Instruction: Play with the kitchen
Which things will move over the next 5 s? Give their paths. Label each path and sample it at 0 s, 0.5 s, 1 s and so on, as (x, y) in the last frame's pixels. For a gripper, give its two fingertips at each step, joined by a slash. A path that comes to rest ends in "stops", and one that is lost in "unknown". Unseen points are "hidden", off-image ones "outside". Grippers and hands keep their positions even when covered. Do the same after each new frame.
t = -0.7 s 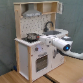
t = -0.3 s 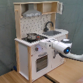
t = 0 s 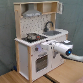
gripper: (41, 42)/(46, 41) (43, 47)/(48, 45) (41, 50)/(46, 48) (37, 50)/(42, 48) (34, 50)/(39, 48) (34, 49)/(37, 49) (36, 49)/(36, 49) stops

